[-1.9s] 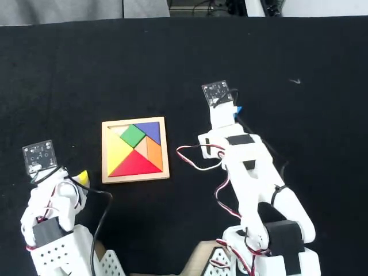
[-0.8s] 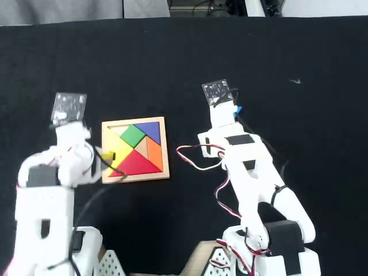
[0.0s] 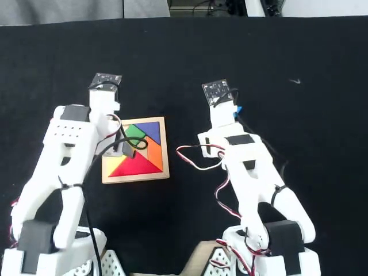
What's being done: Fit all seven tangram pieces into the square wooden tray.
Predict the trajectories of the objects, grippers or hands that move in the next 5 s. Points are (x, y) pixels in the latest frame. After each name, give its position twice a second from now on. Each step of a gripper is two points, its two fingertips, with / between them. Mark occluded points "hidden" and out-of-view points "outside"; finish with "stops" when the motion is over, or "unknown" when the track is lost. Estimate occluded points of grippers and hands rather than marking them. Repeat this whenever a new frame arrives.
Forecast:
small light blue triangle: (231, 112) (231, 112) (231, 112) (231, 112) (231, 112) (231, 112) (231, 113) (228, 119) (228, 122) stops
left gripper: (133, 155)/(127, 154) (118, 140)/(114, 139) (110, 129)/(107, 127) (118, 130)/(114, 129) (95, 135)/(91, 134) (67, 165)/(62, 166) (69, 178)/(64, 179) stops
right gripper: (225, 154)/(231, 153) (225, 154)/(231, 153) (225, 154)/(231, 153) (226, 154)/(232, 153) (233, 141)/(238, 140) (245, 114)/(250, 114) (241, 113)/(247, 111) (237, 114)/(243, 110) (227, 123)/(240, 115) (220, 124)/(236, 117) (220, 124)/(236, 117)

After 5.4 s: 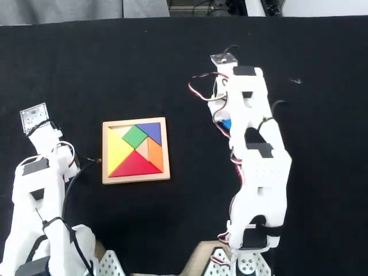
small light blue triangle: (227, 122) (226, 122) (224, 121) (223, 121) (222, 121) (221, 122) (220, 123) (219, 124) hidden hidden hidden
left gripper: (69, 178)/(64, 179) (69, 178)/(64, 179) (69, 178)/(64, 179) (69, 178)/(64, 179) (69, 178)/(64, 179) (69, 178)/(64, 179) (69, 178)/(64, 179) (69, 178)/(64, 179) (64, 181)/(60, 183) (57, 186)/(52, 188) (49, 191)/(44, 194)
right gripper: (221, 123)/(237, 117) (220, 122)/(235, 117) (218, 120)/(233, 117) (217, 119)/(232, 117) (217, 121)/(230, 117) (217, 123)/(228, 117) (216, 125)/(227, 118) (216, 126)/(225, 119) (207, 126)/(215, 119) (192, 126)/(200, 119) (177, 125)/(184, 118)

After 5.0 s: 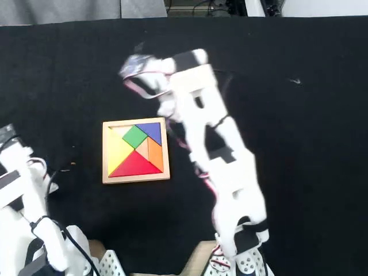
small light blue triangle: hidden (144, 131) (142, 131) (134, 130) (123, 130) stops
left gripper: (49, 191)/(44, 194) (46, 193)/(42, 195) (46, 192)/(41, 194) (45, 192)/(41, 194) (45, 192)/(41, 194) (45, 192)/(41, 194) (45, 192)/(41, 194) (50, 179)/(45, 181) (56, 158)/(52, 160) (81, 74)/(76, 74) (53, 73)/(48, 73)
right gripper: (177, 125)/(184, 118) (142, 134)/(147, 125) (153, 132)/(156, 123) (145, 133)/(148, 124) (130, 135)/(133, 126) (124, 133)/(127, 125) (120, 129)/(122, 124) (157, 106)/(161, 102) (221, 68)/(228, 67) (244, 57)/(251, 56) (243, 75)/(250, 73)

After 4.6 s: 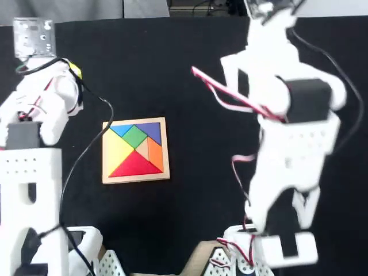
left gripper: (76, 66)/(71, 66) (48, 75)/(43, 75) (44, 115)/(39, 114) (71, 119)/(59, 121) (90, 126)/(73, 128) (95, 139)/(79, 141) (101, 165)/(86, 167) (105, 183)/(91, 184) stops
right gripper: (247, 60)/(254, 59) (241, 78)/(248, 76) (245, 121)/(251, 120) (236, 123)/(241, 122) (232, 123)/(237, 122) (237, 127)/(241, 126) (238, 158)/(243, 157) (236, 185)/(240, 184) stops

